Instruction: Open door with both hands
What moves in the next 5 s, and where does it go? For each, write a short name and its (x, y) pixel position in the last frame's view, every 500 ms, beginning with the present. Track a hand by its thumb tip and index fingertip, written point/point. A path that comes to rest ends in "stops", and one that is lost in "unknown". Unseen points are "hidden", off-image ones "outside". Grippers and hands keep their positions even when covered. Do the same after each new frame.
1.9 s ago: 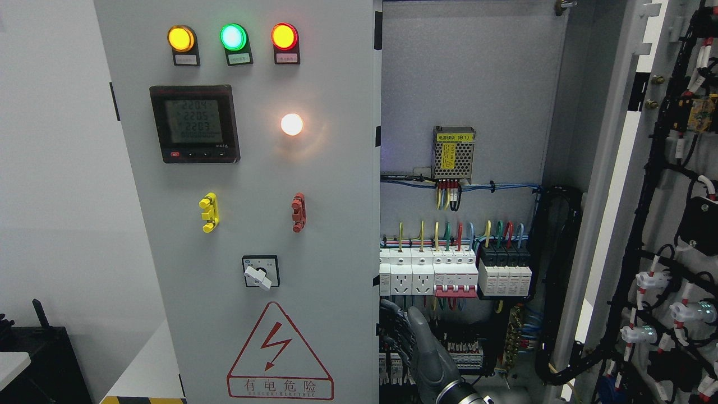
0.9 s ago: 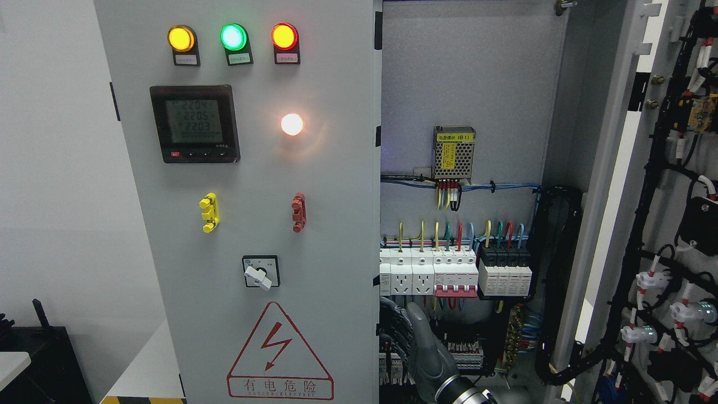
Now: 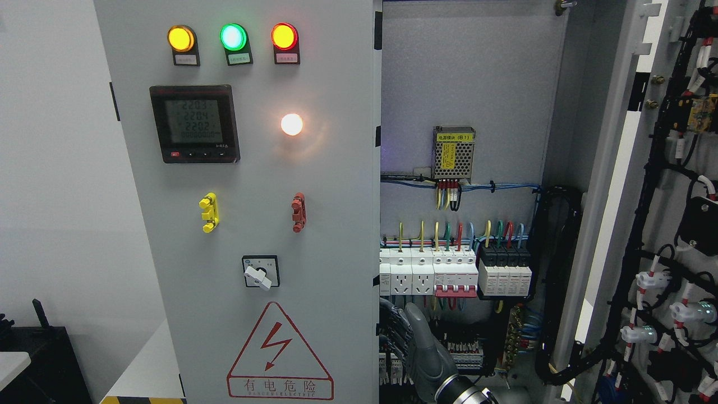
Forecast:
right robot hand: (409, 305)/(374, 297) (406, 307)/(371, 300) (405, 306)/(371, 299) (405, 305)/(371, 299) (402, 305)/(370, 303) (401, 307)/(370, 306) (402, 311)/(370, 309) (402, 315)/(370, 313) (400, 319)/(370, 318) (394, 324)/(366, 325) (386, 331)/(361, 335)

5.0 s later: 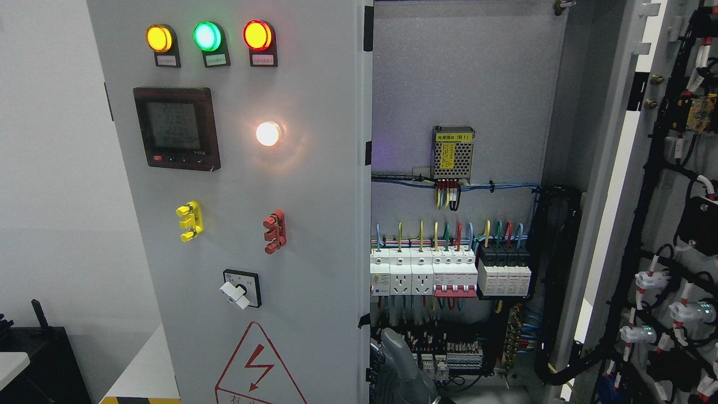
grey cabinet door with meter and indicator lamps: (245, 213) (241, 214) (236, 215) (230, 217) (224, 218) (218, 219) (213, 219) (207, 220) (201, 220) (192, 221) (181, 222)
right robot hand: (386, 331)/(361, 336) (381, 338)/(357, 343) (375, 350)/(350, 358) (367, 364)/(342, 373) (357, 373)/(333, 383) (347, 383)/(324, 393) (340, 388)/(317, 398) (334, 393)/(310, 401) (329, 398)/(302, 403) (324, 401)/(295, 403) outside

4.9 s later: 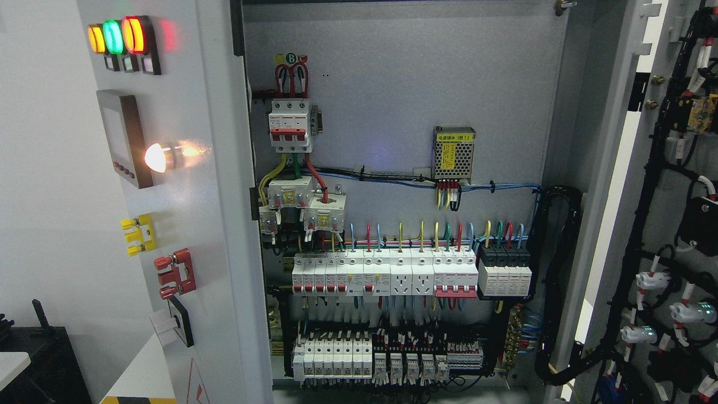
grey cabinet door with meter and indicator lamps: (182, 222) (179, 222) (168, 223) (157, 223) (143, 223) (120, 223) (97, 222) (81, 221) (68, 220) (60, 219) (56, 219)

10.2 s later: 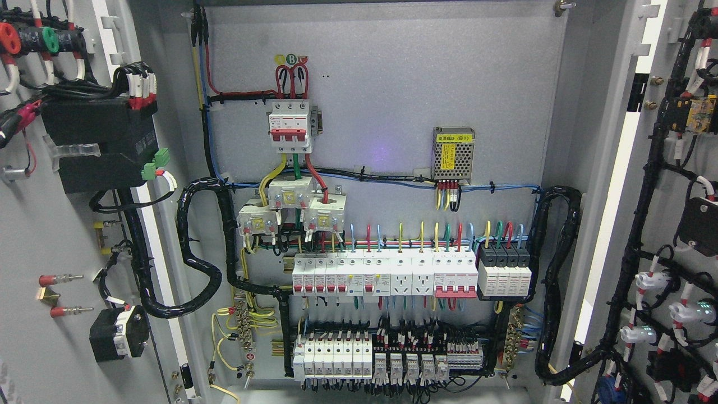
grey cabinet door with meter and indicator lamps: (56, 219) (56, 219) (56, 219) (56, 219) (56, 219) (56, 219) (56, 219) (54, 219) (49, 220) (44, 221) (38, 222)

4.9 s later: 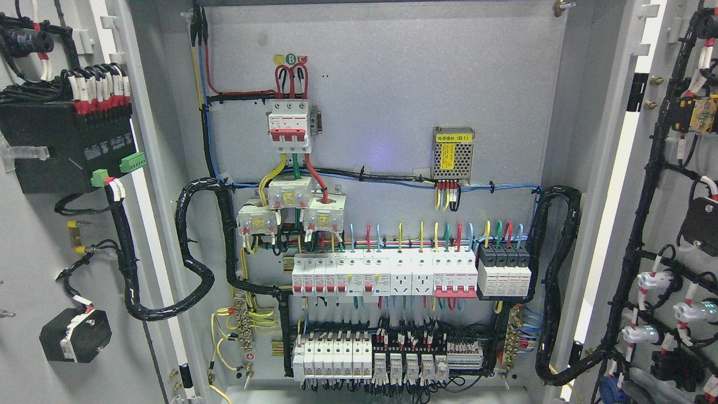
grey cabinet door with meter and indicator lamps: (39, 222) (35, 222) (31, 222) (28, 222) (26, 221) (23, 220) stops
grey cabinet door with wired switches: (676, 230) (679, 230) (682, 230) (686, 230) (689, 229) (691, 229) (692, 229) (693, 229) (695, 229) stops
left robot hand: outside outside outside outside outside outside (0, 403)/(7, 397) outside outside (0, 400)/(14, 393) (0, 389)/(8, 373)

